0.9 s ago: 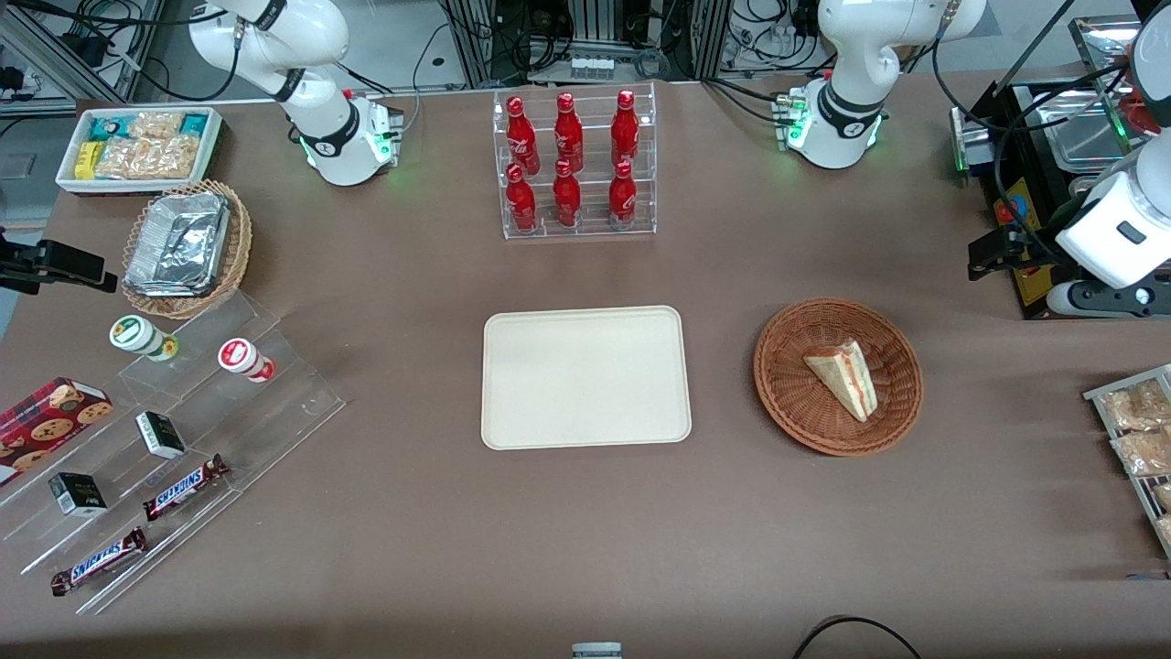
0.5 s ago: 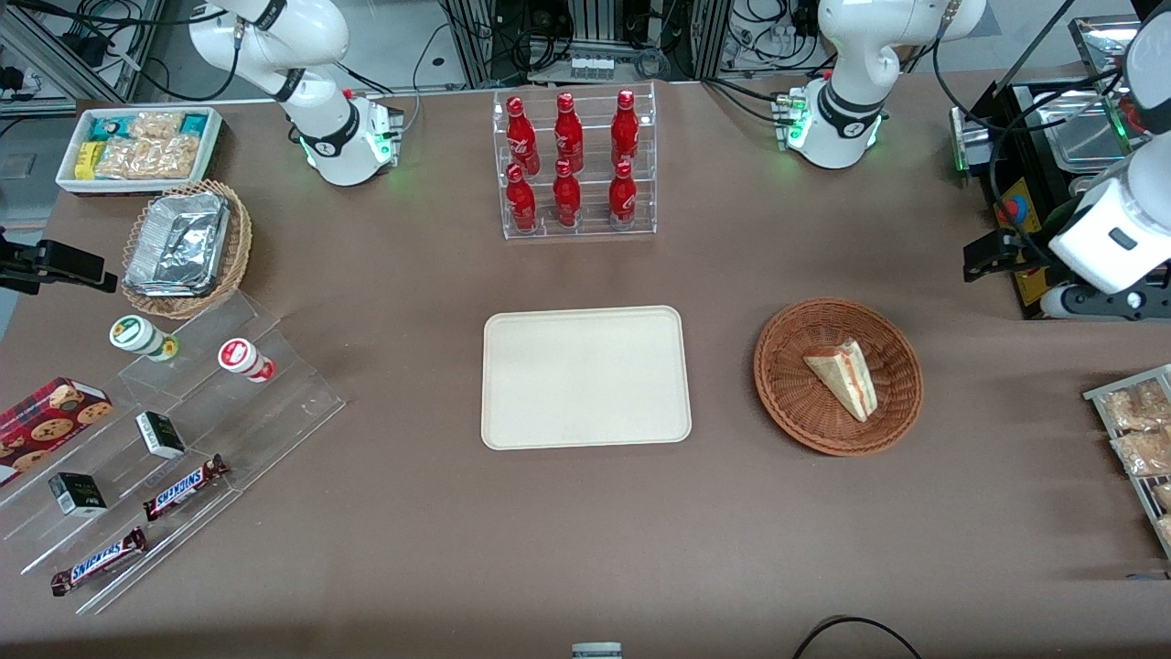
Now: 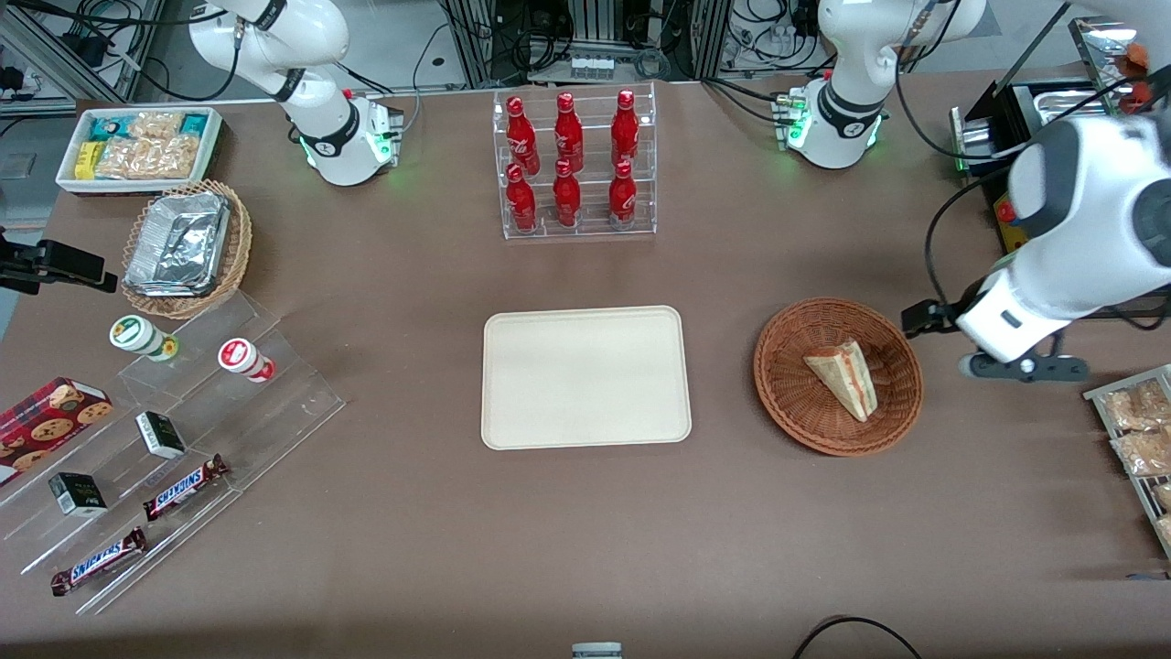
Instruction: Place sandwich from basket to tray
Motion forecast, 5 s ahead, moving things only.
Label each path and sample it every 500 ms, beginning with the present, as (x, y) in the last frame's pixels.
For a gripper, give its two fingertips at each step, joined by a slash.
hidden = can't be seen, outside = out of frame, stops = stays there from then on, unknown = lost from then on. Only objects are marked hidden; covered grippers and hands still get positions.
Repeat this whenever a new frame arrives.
triangular sandwich: (843, 377) (843, 377) (843, 377) (843, 377) (843, 377) (846, 384) (829, 393) (727, 391) (671, 385) (614, 380) (589, 377)
gripper: (912, 332)/(976, 334) (865, 354)/(919, 347) (845, 369)/(882, 337) (831, 373)/(866, 341) (831, 377)/(861, 348) (840, 374)/(852, 363) (829, 377)/(837, 372) (711, 371)/(720, 370) (612, 359)/(621, 356) (583, 358)/(592, 355) (583, 361)/(594, 358)

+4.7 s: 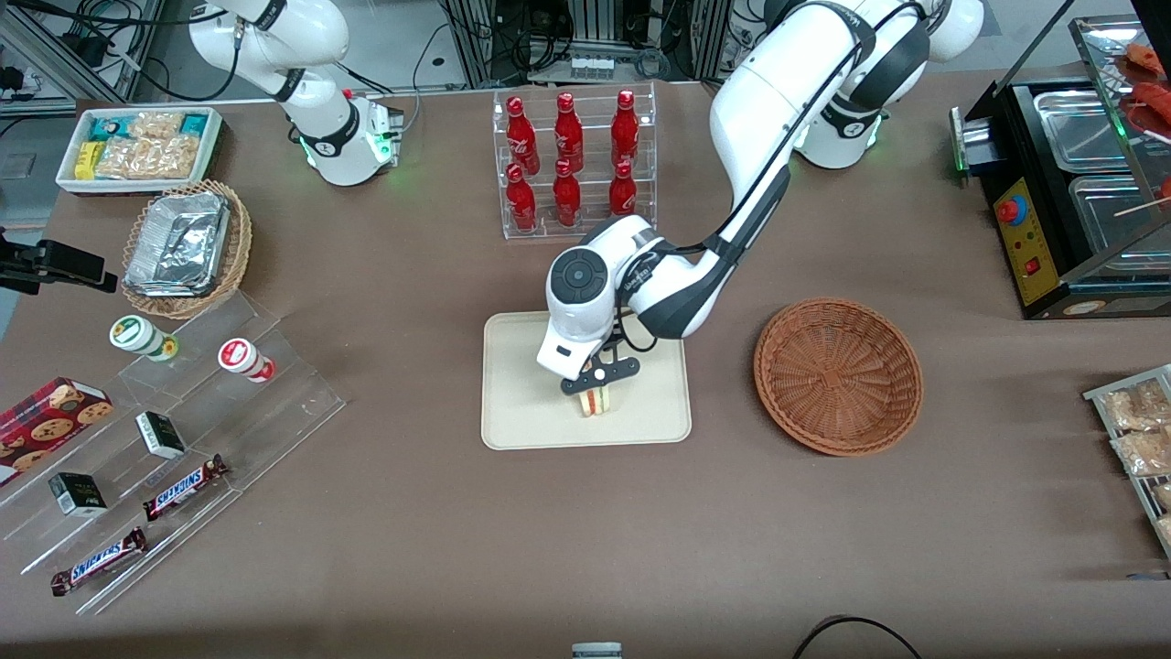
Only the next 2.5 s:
gripper: (584, 360)/(592, 357) (577, 363)/(598, 357) (560, 362)/(609, 346) (589, 345)/(647, 334) (705, 357)/(767, 354) (817, 345)/(885, 348)

